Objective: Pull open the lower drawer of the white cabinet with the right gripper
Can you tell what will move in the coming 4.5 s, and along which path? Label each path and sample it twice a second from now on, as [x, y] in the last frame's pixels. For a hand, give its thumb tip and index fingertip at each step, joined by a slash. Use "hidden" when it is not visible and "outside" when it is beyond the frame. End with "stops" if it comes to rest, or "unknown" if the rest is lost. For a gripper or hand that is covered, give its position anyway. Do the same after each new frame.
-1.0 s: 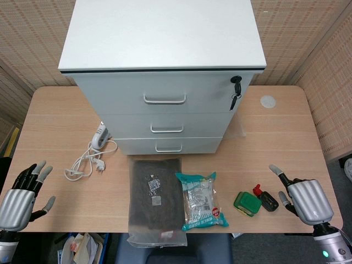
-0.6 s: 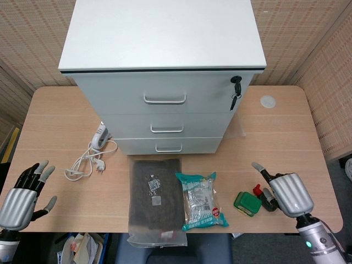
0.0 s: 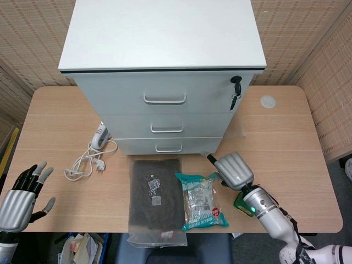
white cabinet drawer: [168, 146] [168, 146] [168, 146] [168, 151] [168, 154] [168, 157] [168, 160] [168, 164] stops
right robot hand: [216, 174]/[201, 153] [194, 169]/[179, 148] [190, 167]/[177, 148] [189, 176]/[177, 158] [190, 185]/[177, 167] [189, 192]/[176, 174] [189, 200]/[176, 181] [190, 207]/[176, 188] [193, 211]/[176, 191] [249, 198]/[236, 172]

